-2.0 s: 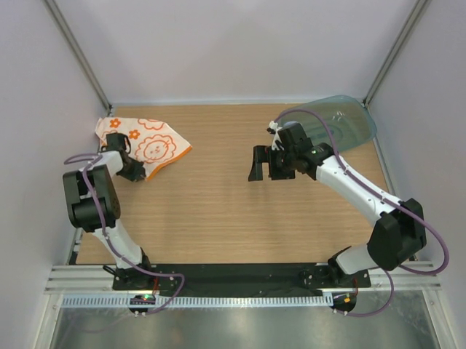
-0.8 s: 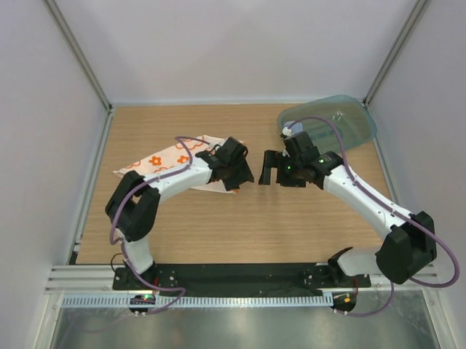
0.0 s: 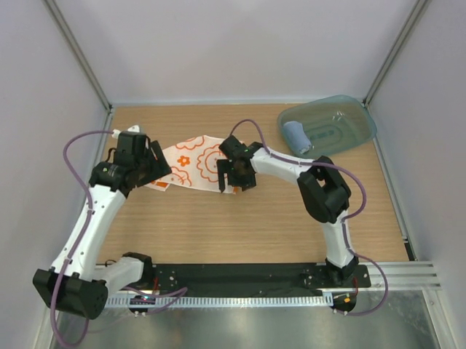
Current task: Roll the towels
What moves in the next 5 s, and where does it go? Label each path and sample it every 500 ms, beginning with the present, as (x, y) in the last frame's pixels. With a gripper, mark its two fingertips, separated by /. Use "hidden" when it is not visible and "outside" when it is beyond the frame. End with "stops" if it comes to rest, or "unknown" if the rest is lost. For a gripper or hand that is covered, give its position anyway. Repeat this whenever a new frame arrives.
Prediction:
orange and white floral towel: (192, 166) (192, 166) (203, 173) (213, 179) (218, 181) (222, 183) (225, 186) (226, 188) (226, 190) (226, 192) (227, 194)
robot's left gripper: (154, 176)/(170, 169) (149, 194)/(167, 188) (151, 196)/(168, 188) (151, 198)/(165, 188) (156, 196)/(167, 186) (154, 189)/(163, 181) (164, 184)/(164, 184) (159, 129)/(160, 129) (155, 165)/(155, 165) (163, 207)/(164, 206) (162, 218)/(167, 214)
robot's right gripper: (223, 190)/(243, 189) (230, 188)/(234, 187) (248, 193)/(248, 193) (262, 192)/(262, 192) (269, 192)/(269, 192) (272, 193)/(272, 193) (274, 193)/(274, 193) (268, 148)/(268, 148) (280, 182)/(280, 182) (287, 211)/(287, 211) (284, 214)/(299, 217)

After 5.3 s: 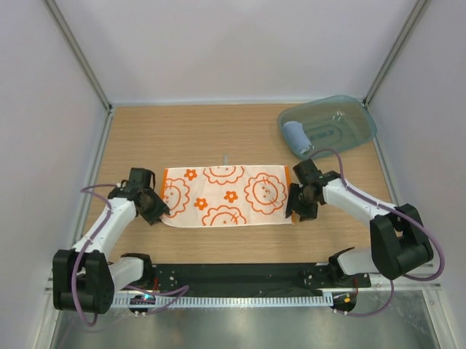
orange and white floral towel: (227, 196) (227, 196) (228, 195) (229, 198) (226, 193) (225, 188) (226, 186) stops
robot's left gripper: (162, 220)/(168, 214) (165, 218)/(165, 218) (162, 215)/(162, 215) (160, 215)/(160, 215) (157, 202)/(157, 202) (159, 184)/(159, 184) (162, 179)/(162, 179) (163, 172)/(163, 172) (164, 171)/(166, 170) (151, 170)/(164, 161) (151, 196)/(163, 187)
robot's right gripper: (287, 216)/(300, 219) (292, 219)/(296, 220) (294, 220)/(295, 220) (296, 223)/(297, 223) (292, 207)/(293, 207) (288, 187)/(289, 187) (288, 181)/(289, 181) (288, 177)/(289, 177) (283, 172)/(291, 174) (286, 159)/(302, 162) (285, 183)/(300, 187)

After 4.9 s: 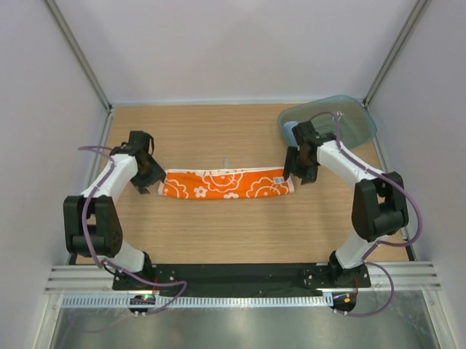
robot's left gripper: (150, 191)/(162, 182) (156, 204)/(167, 194) (157, 202)/(168, 192) (163, 198)/(163, 198) (157, 204)/(158, 203) (149, 208)/(159, 199) (142, 198)/(155, 191) (142, 199)/(155, 192) (143, 199)/(155, 192) (147, 199)/(159, 193) (147, 198)/(159, 192)
robot's right gripper: (286, 179)/(302, 183) (283, 187)/(296, 191) (286, 188)/(297, 191) (289, 190)/(290, 191) (288, 191)/(289, 191) (289, 192)/(292, 193) (291, 197)/(303, 200) (288, 197)/(296, 200) (294, 197)/(295, 197) (296, 171)/(296, 171) (230, 172)/(230, 171)

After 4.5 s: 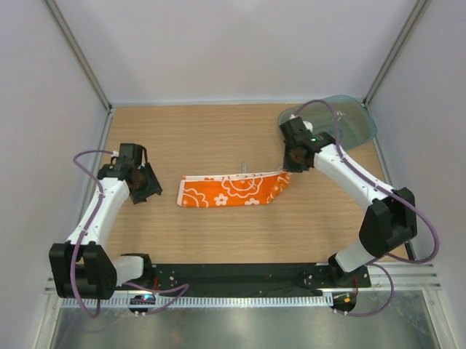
orange and white floral towel: (232, 190) (222, 190) (216, 190) (214, 192) stops
robot's left gripper: (147, 199)/(159, 193) (147, 198)/(159, 192) (146, 198)/(158, 192) (146, 198)/(158, 192) (145, 198)/(158, 192) (144, 198)/(156, 192) (147, 198)/(159, 192) (152, 197)/(164, 191) (185, 178)/(193, 175) (194, 183)/(197, 182) (192, 181)/(192, 181)
robot's right gripper: (290, 170)/(290, 170) (227, 172)/(227, 172) (209, 182)/(209, 182) (197, 189)/(197, 189) (180, 200)/(189, 197) (175, 191)/(194, 185) (245, 186)/(260, 187) (243, 200)/(251, 201) stops

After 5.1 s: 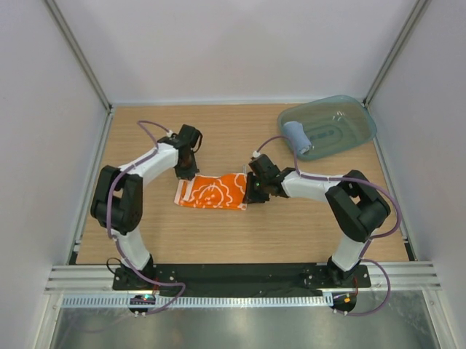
robot's left gripper: (190, 179)/(190, 179) (183, 172)/(186, 171) (191, 180)/(199, 178) (189, 184)/(199, 182) (193, 183)/(193, 183) (179, 179)/(187, 178) (174, 167)/(182, 165) (192, 192)/(199, 190) (187, 198)/(196, 195) (182, 196)/(194, 192) (186, 186)/(201, 185)
robot's right gripper: (244, 202)/(248, 202) (245, 202)/(248, 202) (244, 202)/(247, 202) (244, 202)/(247, 202) (244, 202)/(247, 203) (241, 202)/(247, 203) (245, 204)/(257, 204) (231, 200)/(235, 200) (234, 208)/(237, 209) (248, 211)/(253, 212) (237, 187)/(244, 187)

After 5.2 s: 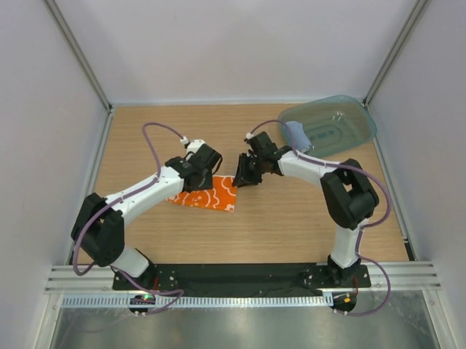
orange and white floral towel: (203, 192) (208, 192) (212, 193) (213, 193) (214, 193) (214, 195) (214, 197) (215, 198) stops
robot's left gripper: (189, 185)/(204, 184) (198, 195)/(213, 197) (219, 204)/(233, 209) (232, 208)/(245, 213) (236, 209)/(245, 213) (238, 213)/(238, 213) (242, 215)/(242, 215) (240, 214)/(240, 214) (238, 215)/(238, 215) (234, 220)/(234, 220) (222, 215)/(222, 215)
robot's right gripper: (233, 185)/(237, 186) (236, 188)/(239, 189) (250, 189)/(264, 191) (284, 181)/(301, 185) (287, 184)/(305, 188) (269, 190)/(284, 197) (247, 197)/(259, 204) (247, 200)/(252, 203) (251, 198)/(253, 199) (258, 177)/(270, 180) (257, 179)/(267, 182)

